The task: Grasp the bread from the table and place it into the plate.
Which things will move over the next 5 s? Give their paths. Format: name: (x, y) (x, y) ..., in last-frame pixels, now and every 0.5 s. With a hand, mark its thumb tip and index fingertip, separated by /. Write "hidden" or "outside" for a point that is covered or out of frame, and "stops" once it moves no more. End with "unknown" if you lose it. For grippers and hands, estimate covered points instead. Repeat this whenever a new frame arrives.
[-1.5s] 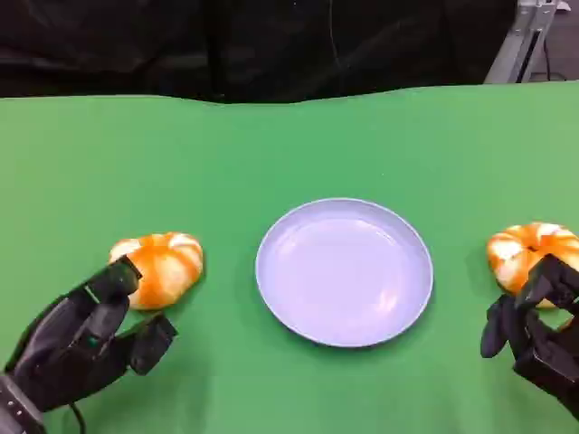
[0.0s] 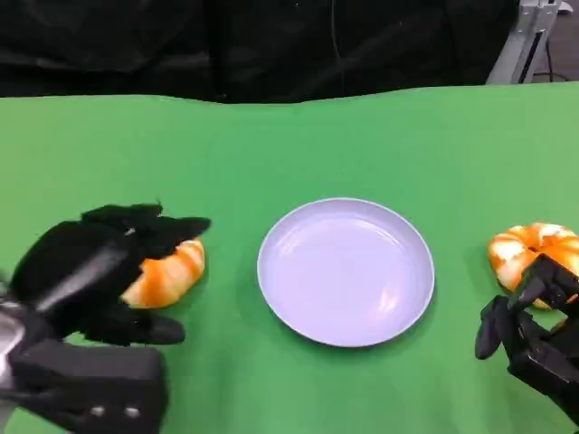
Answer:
orange-striped bread roll: (157, 269) (157, 269) (155, 268) (147, 263) (147, 263) (147, 263) (147, 263) (147, 263) (147, 263) (150, 261) (156, 252)
hand on the left: (181, 334)/(208, 223) (169, 323)/(205, 240) (157, 312)/(200, 252) (151, 303)/(192, 237) (151, 293)/(184, 210) (131, 290)/(143, 219) (139, 297)/(155, 234) (142, 296)/(161, 238) (142, 293)/(159, 239) (146, 289)/(164, 237) (152, 281)/(163, 237)

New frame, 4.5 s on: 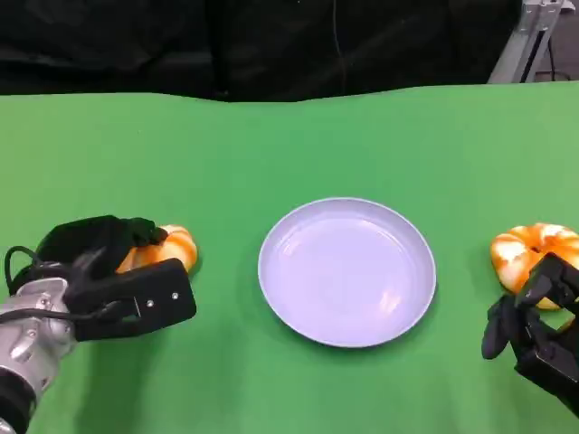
orange-striped bread roll: (150, 261) (156, 252) (168, 221) (218, 189) (340, 215) (345, 232) (349, 247) (350, 259) (352, 265) stops
hand on the left: (146, 289)/(164, 237) (152, 281)/(163, 237) (166, 258)/(172, 212) (207, 232)/(222, 180) (324, 253)/(348, 207) (332, 263)/(354, 227) (332, 271)/(357, 234) (320, 271)/(359, 214) (309, 254)/(348, 190) (274, 264)/(287, 213) (202, 332)/(191, 279)

